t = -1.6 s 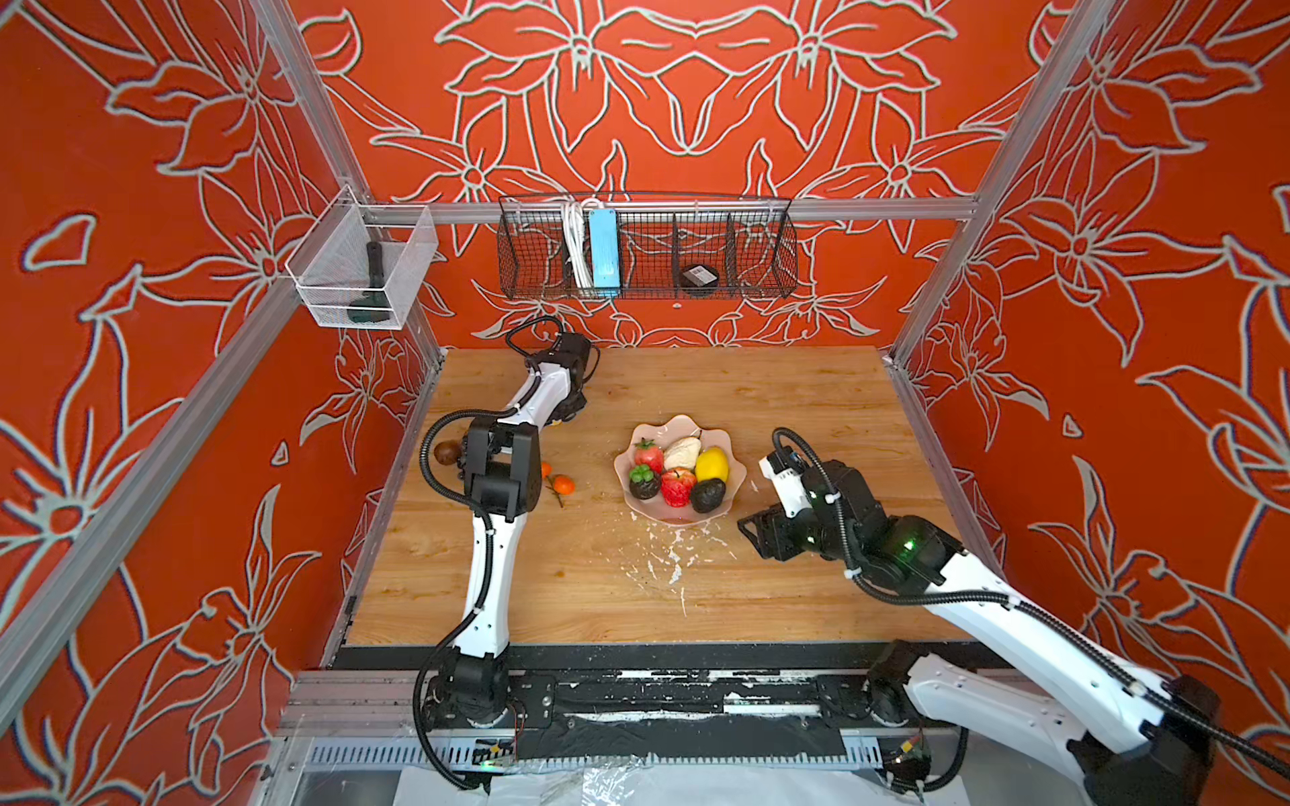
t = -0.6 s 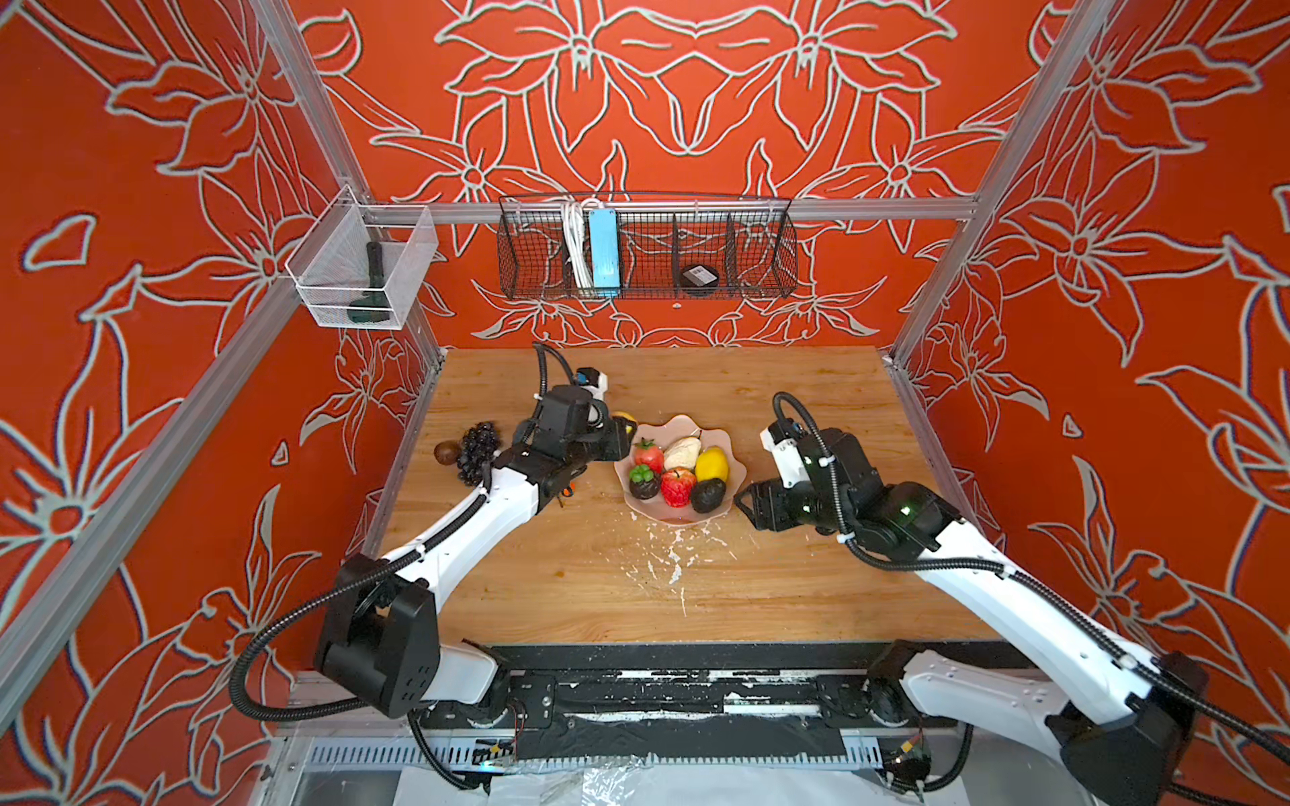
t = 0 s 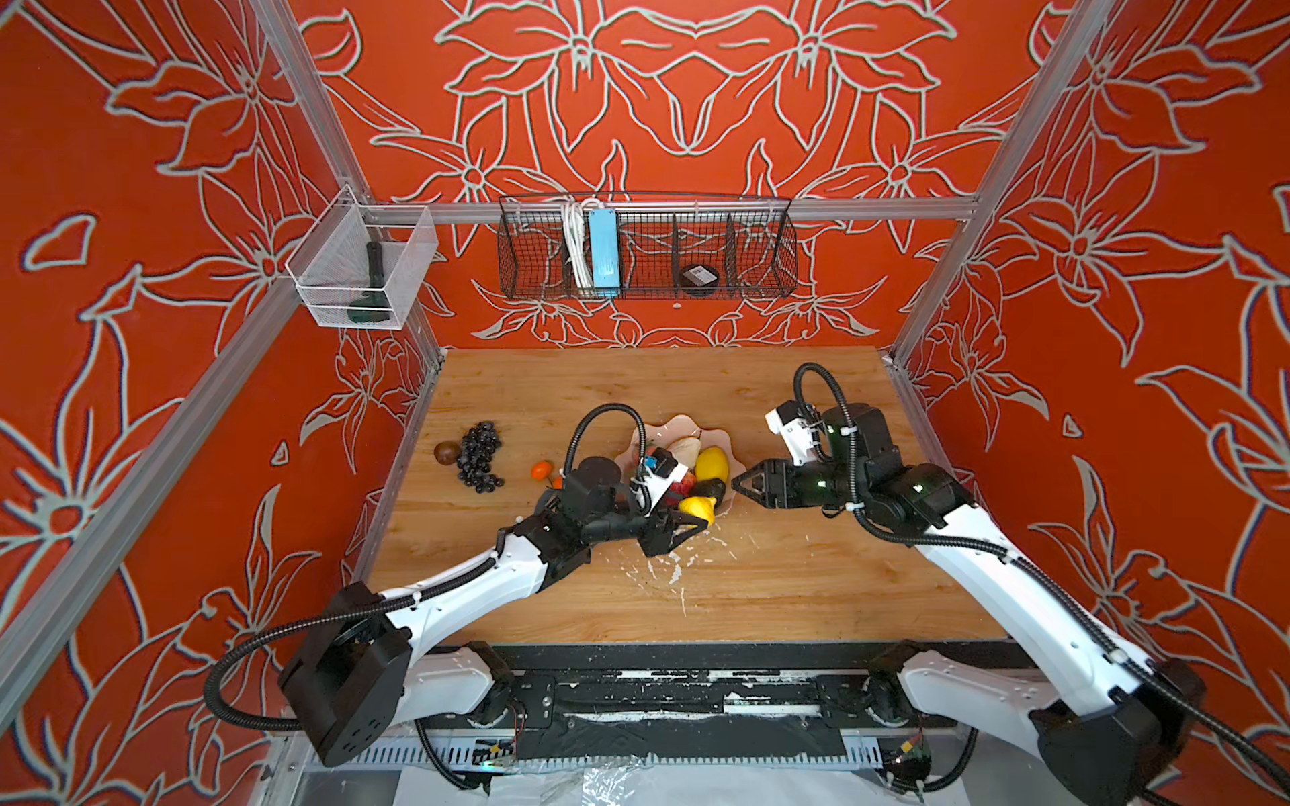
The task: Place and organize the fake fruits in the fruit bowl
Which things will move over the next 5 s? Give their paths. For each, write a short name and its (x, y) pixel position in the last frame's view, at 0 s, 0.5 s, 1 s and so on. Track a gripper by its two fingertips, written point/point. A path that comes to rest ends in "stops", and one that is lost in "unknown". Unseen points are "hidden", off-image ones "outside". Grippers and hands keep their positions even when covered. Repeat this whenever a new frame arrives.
yellow pear-shaped fruit: (695, 510) (699, 510) (704, 508) (707, 501) (707, 498) (707, 496) (707, 494) (685, 495) (666, 492) stops
left gripper: (706, 526)/(687, 498) (710, 527)/(690, 499) (716, 526)/(693, 498) (721, 519)/(695, 492) (722, 513)/(695, 489) (714, 513)/(683, 485) (702, 515)/(663, 480) (617, 514)/(610, 484) (597, 531)/(592, 499) stops
right gripper: (734, 480)/(754, 502) (726, 484)/(746, 504) (716, 486)/(737, 504) (709, 480)/(733, 501) (709, 478)/(731, 499) (710, 476)/(728, 498) (711, 474)/(726, 498) (688, 476)/(701, 504) (665, 477)/(679, 505) (660, 483)/(672, 513) (663, 489)/(674, 519)

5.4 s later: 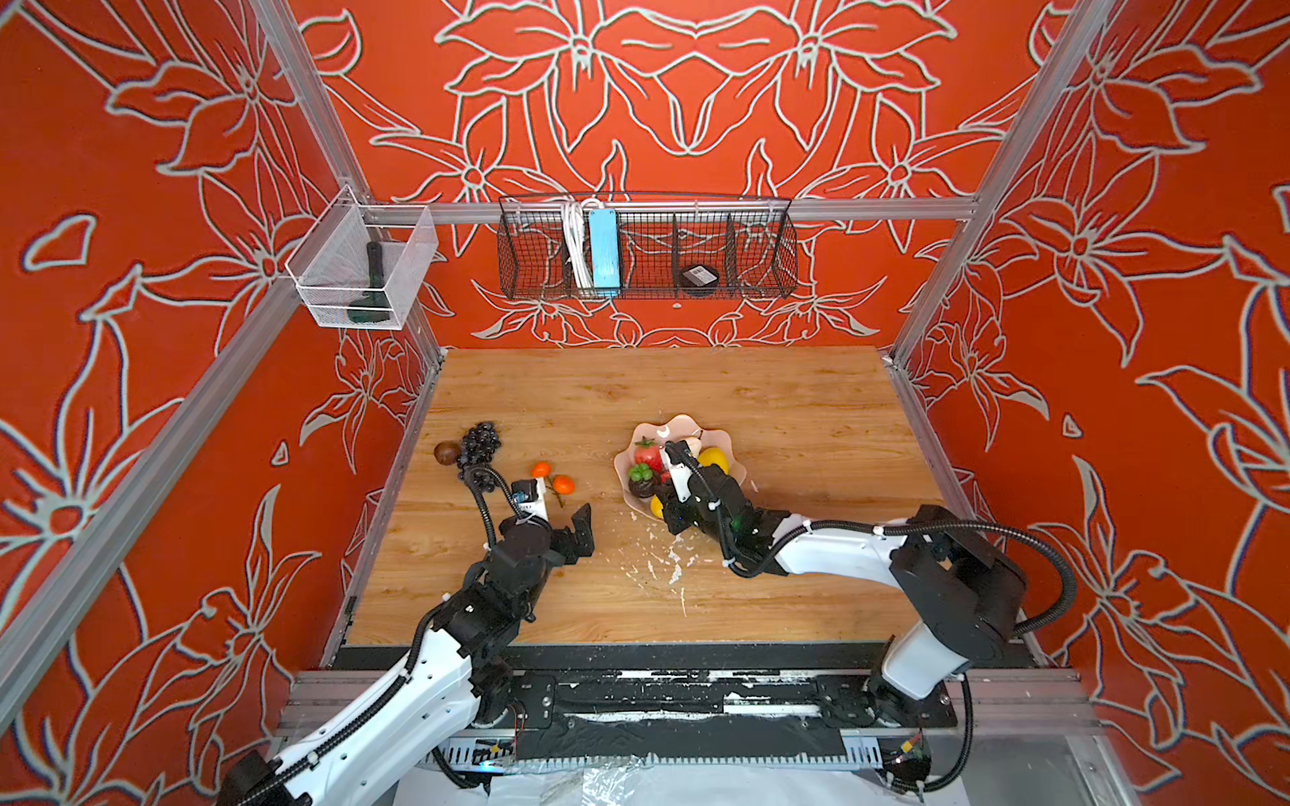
left gripper: (591, 536)/(587, 504) (594, 516)/(584, 484) (597, 498)/(583, 465) (592, 502)/(578, 470) (591, 504)/(577, 472) (591, 504)/(577, 472) (588, 502)/(574, 469) (544, 494)/(560, 469) (548, 508)/(566, 490) (553, 511)/(582, 490) (554, 506)/(588, 488)
right gripper: (663, 494)/(675, 524) (669, 491)/(684, 522) (673, 488)/(689, 520) (659, 492)/(677, 520) (659, 490)/(675, 516) (659, 493)/(675, 519) (659, 490)/(675, 514) (693, 494)/(720, 528) (718, 524)/(746, 560) stops

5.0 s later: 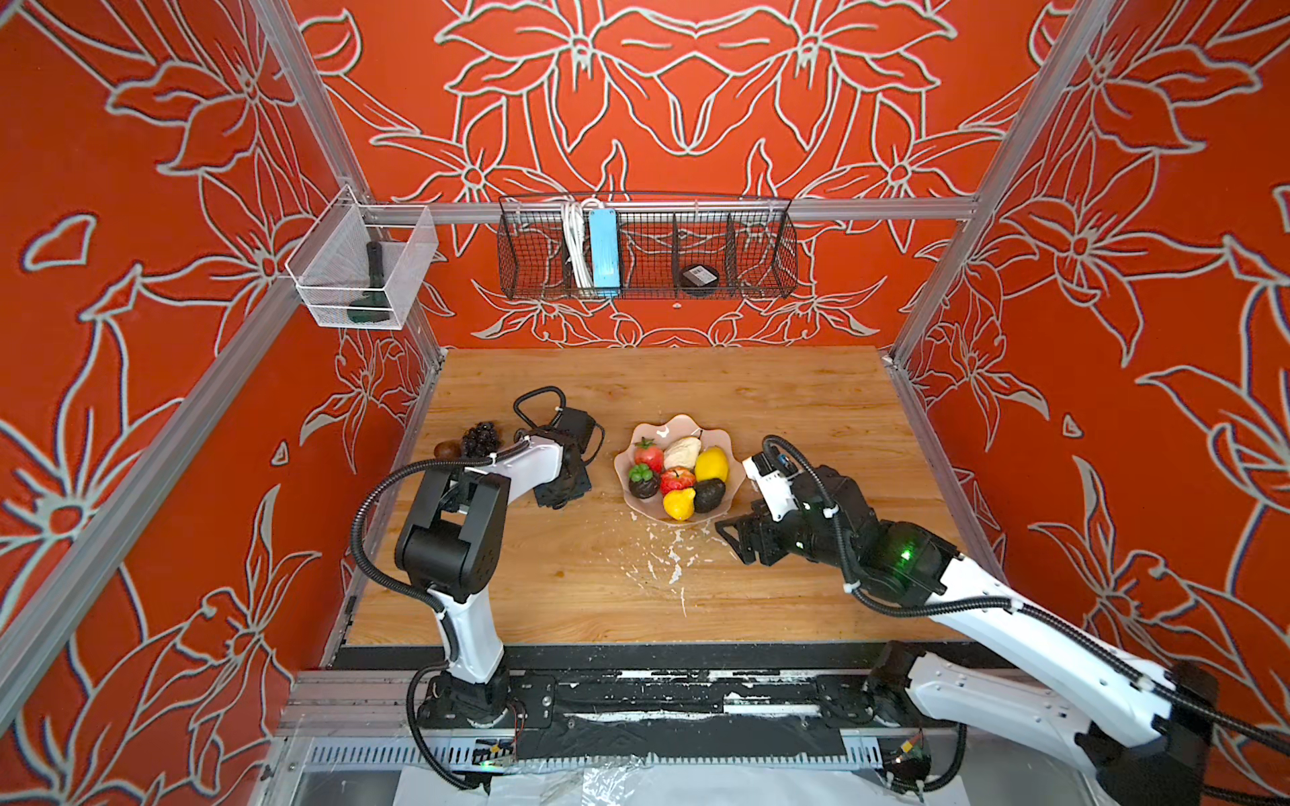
pair of small oranges on a stem: hidden hidden hidden hidden (671, 469) hidden hidden hidden hidden hidden (673, 435)
left gripper: (554, 506)/(588, 488) (566, 501)/(591, 485) (580, 500)/(597, 489) (620, 499)/(634, 488) (675, 482)/(693, 468) (691, 468)/(709, 454) (691, 453)/(710, 439) (684, 446)/(704, 434) (682, 447)/(704, 434) (673, 446)/(701, 429) (648, 426)/(677, 407)
right gripper: (716, 524)/(746, 560) (716, 524)/(746, 560) (716, 524)/(746, 560) (718, 523)/(748, 560) (730, 521)/(759, 560) (750, 524)/(777, 567) (764, 529)/(790, 575) stops

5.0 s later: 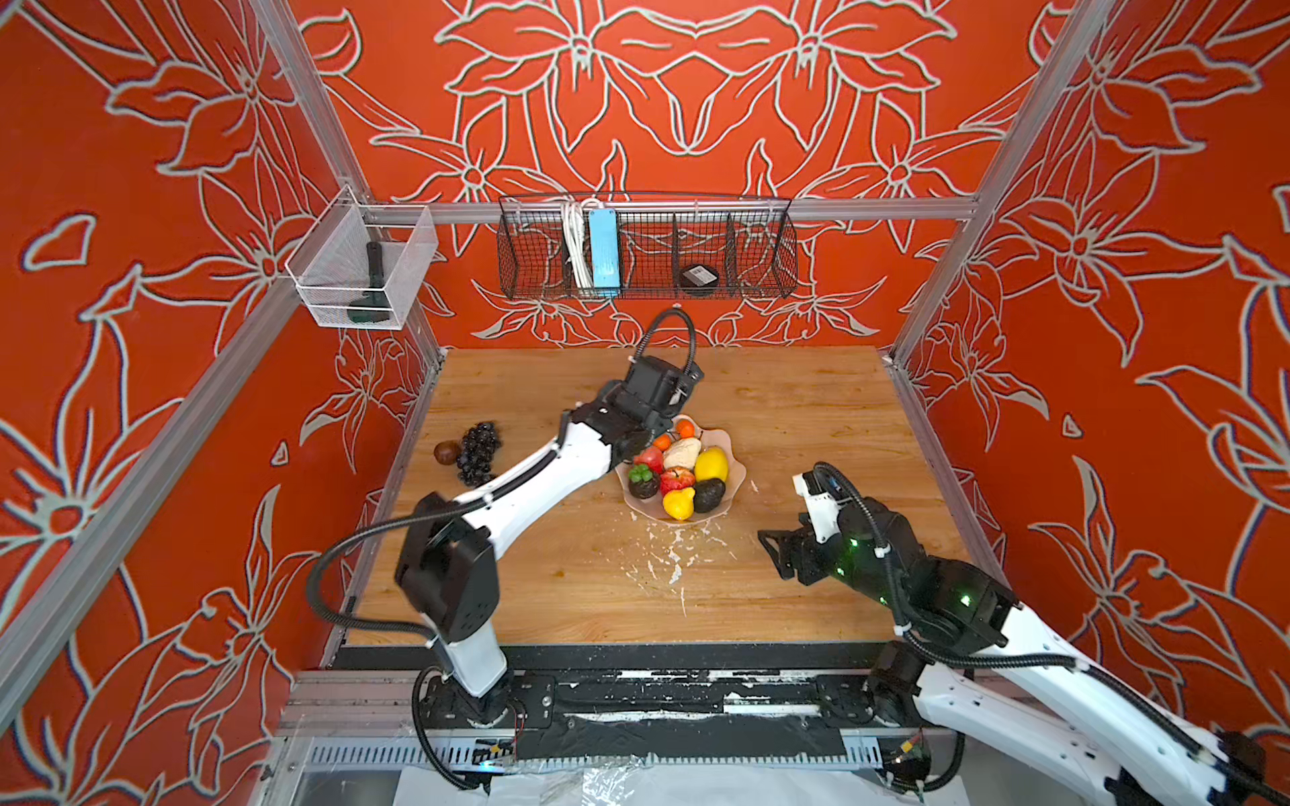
brown kiwi: (448, 451) hidden hidden hidden hidden hidden hidden hidden (591, 433) (672, 491) (697, 508)
left gripper: (659, 425)/(687, 405) (496, 443)/(526, 431) (466, 461)/(498, 445) (450, 457)/(483, 440) (437, 458)/(471, 440) (437, 460)/(470, 442) (438, 463)/(469, 445) (497, 461)/(516, 441) (593, 449)/(601, 427) (677, 503)/(678, 484) (701, 521)/(686, 503)
right gripper: (758, 532)/(784, 576) (756, 532)/(784, 576) (756, 544)/(786, 590) (759, 548)/(788, 593) (758, 550)/(788, 596) (758, 550)/(788, 596) (758, 550)/(788, 596) (755, 543)/(784, 587) (750, 532)/(776, 570) (728, 511)/(755, 542) (706, 503)/(731, 528)

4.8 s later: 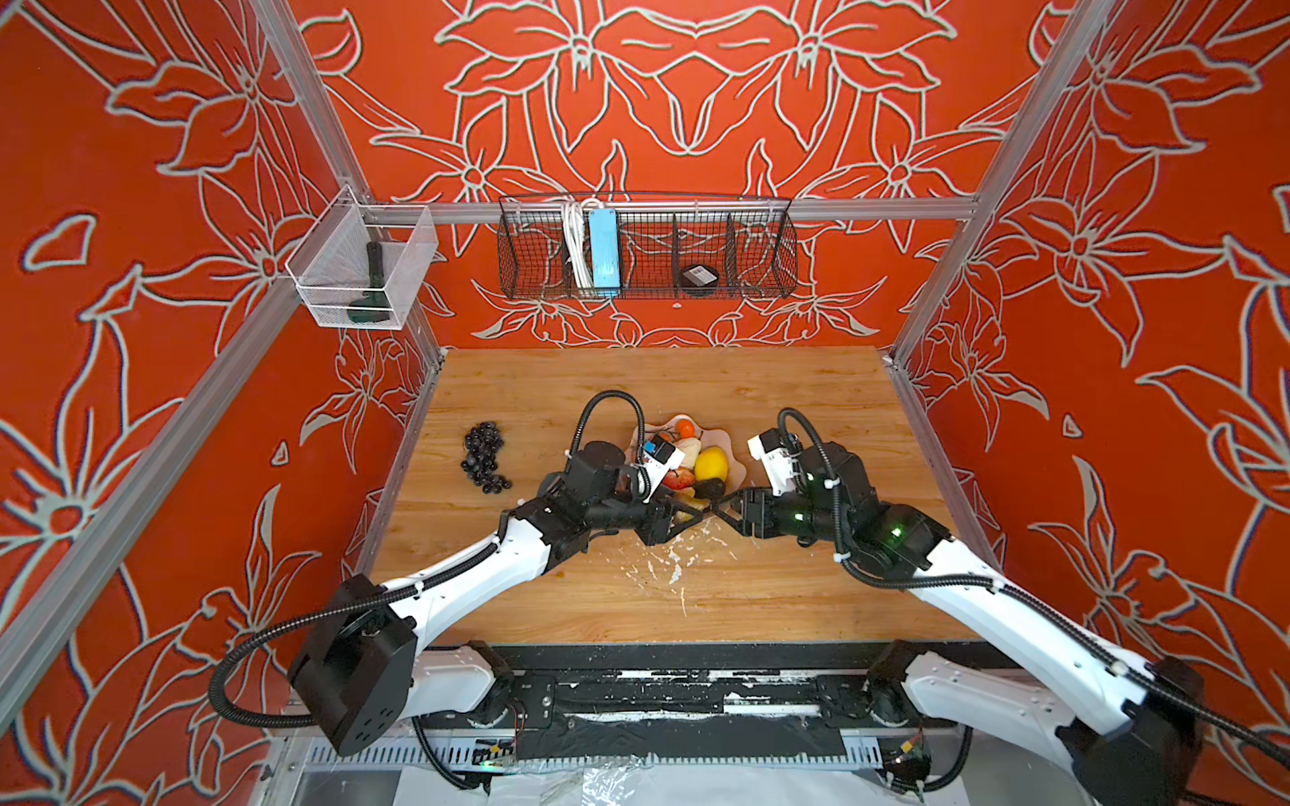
brown kiwi: (691, 512) (706, 502) (706, 502) (707, 502) (686, 501) (662, 501) stops
left gripper: (701, 520)/(687, 502) (701, 524)/(683, 504) (703, 526)/(681, 504) (705, 528)/(678, 504) (654, 540)/(644, 509) (601, 552)/(609, 514) (597, 552)/(603, 514) (597, 552)/(603, 514) (599, 552)/(605, 514) (603, 554)/(609, 518) (571, 515)/(584, 490)
right gripper: (712, 506)/(738, 532) (697, 500)/(722, 522) (697, 499)/(721, 521) (697, 498)/(720, 520) (685, 492)/(700, 513) (669, 486)/(678, 506) (654, 487)/(668, 507) (657, 484)/(671, 506) (653, 484)/(669, 504) (649, 482)/(671, 506) (701, 497)/(725, 531)

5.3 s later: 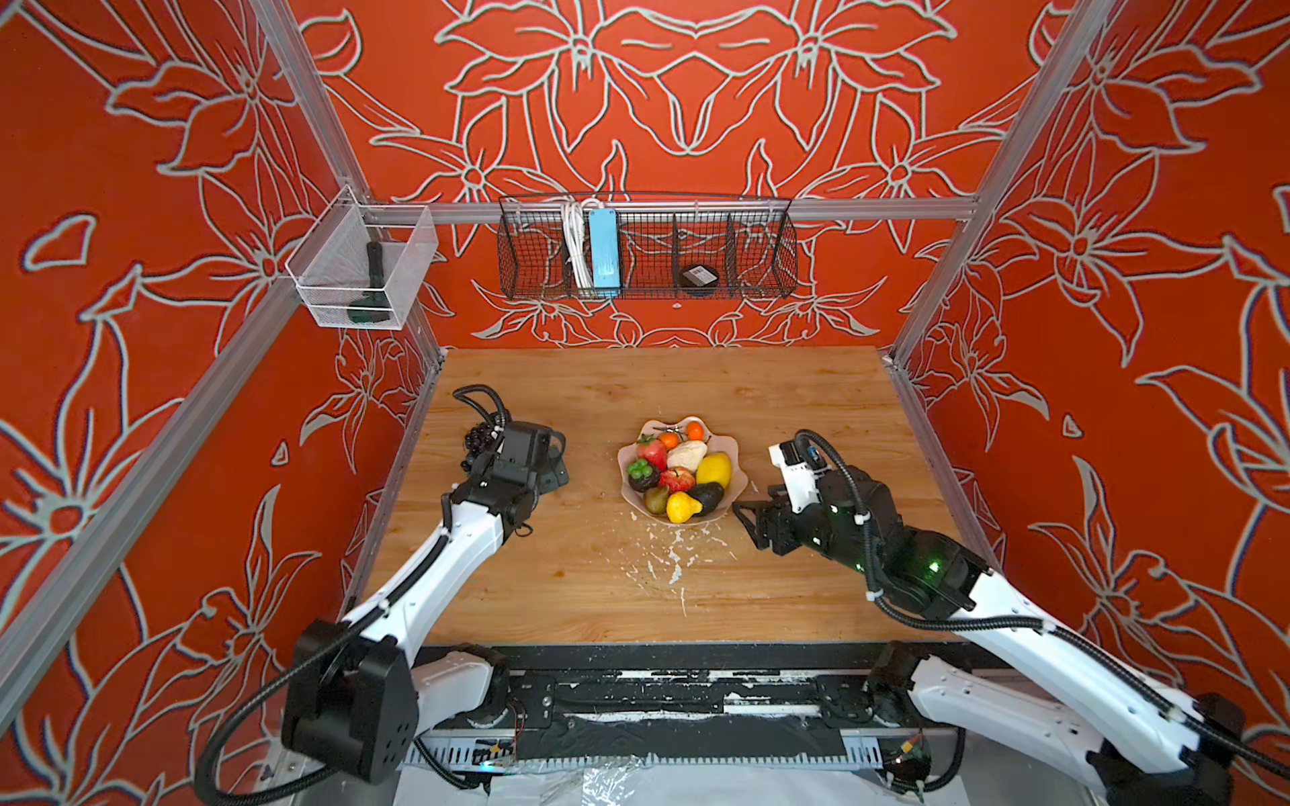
bunch of dark grapes: (484, 455) (484, 455) (484, 455) (505, 444) (528, 429) stops
left gripper: (552, 492)/(568, 474) (505, 475)/(531, 456) (482, 469)/(514, 443) (504, 452)/(537, 430) (515, 446)/(548, 423) (475, 461)/(510, 429) (474, 459)/(508, 428) (474, 455)/(508, 425) stops
right gripper: (732, 506)/(758, 546) (750, 517)/(778, 562) (754, 526)/(782, 570) stops

